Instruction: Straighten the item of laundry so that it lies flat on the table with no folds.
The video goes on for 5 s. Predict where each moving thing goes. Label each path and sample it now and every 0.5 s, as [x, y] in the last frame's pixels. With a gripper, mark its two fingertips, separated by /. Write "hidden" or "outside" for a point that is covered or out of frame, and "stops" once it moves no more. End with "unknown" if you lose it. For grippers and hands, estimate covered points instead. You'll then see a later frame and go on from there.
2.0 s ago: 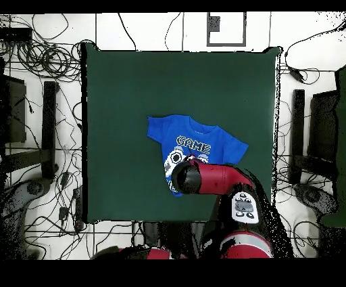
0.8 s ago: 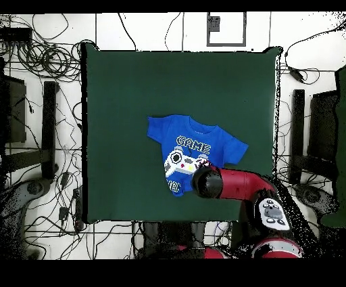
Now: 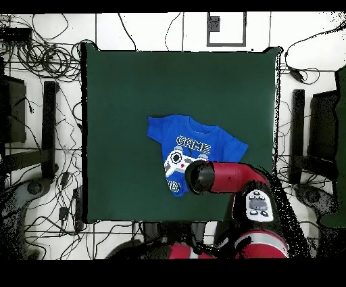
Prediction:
gripper: [210, 175]/[217, 183] [203, 175]/[210, 182] [197, 173]/[204, 180] [197, 171]/[204, 179] [194, 171]/[201, 179] [187, 176]/[194, 183] stops

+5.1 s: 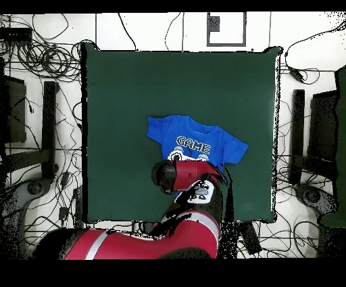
blue printed T-shirt: [196, 153] [196, 153] [196, 153] [196, 153] [196, 153] [197, 153] [197, 153] [198, 154] [200, 158] [203, 161] [203, 162]
gripper: [188, 178]/[194, 186] [188, 178]/[194, 185] [188, 178]/[195, 185] [188, 178]/[195, 185] [189, 178]/[195, 185] [193, 180]/[193, 180] [193, 180]/[193, 180] [194, 180]/[194, 180] [202, 182]/[202, 182] [209, 185]/[209, 185] [209, 185]/[209, 185]

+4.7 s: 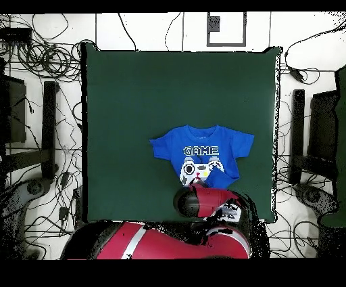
blue printed T-shirt: [203, 161] [203, 162] [203, 163] [205, 166] [205, 168] [205, 168] [205, 169] [206, 170] [207, 174] [207, 177] [208, 178]
gripper: [209, 185]/[209, 185] [209, 185]/[209, 185] [211, 187]/[211, 187] [218, 203]/[218, 203] [219, 209]/[219, 209] [219, 209]/[219, 209] [220, 210]/[220, 210] [223, 212]/[223, 212] [224, 215]/[224, 215] [218, 216]/[223, 222] [214, 219]/[221, 226]

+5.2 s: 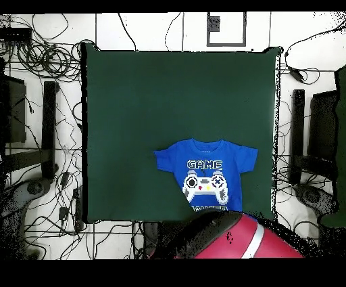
gripper: [214, 220]/[221, 227] [215, 217]/[222, 224] [217, 212]/[224, 219] [216, 209]/[223, 217] [215, 205]/[223, 213] [216, 203]/[223, 212] [216, 200]/[224, 208] [215, 198]/[222, 206] [213, 196]/[220, 204] [206, 189]/[213, 196] [205, 183]/[213, 190]

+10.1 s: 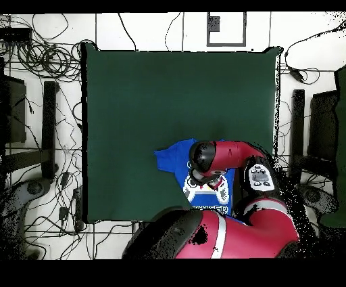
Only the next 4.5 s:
gripper: [209, 180]/[215, 187] [209, 178]/[216, 185] [216, 162]/[223, 169] [221, 150]/[228, 158] [223, 147]/[230, 154] stops

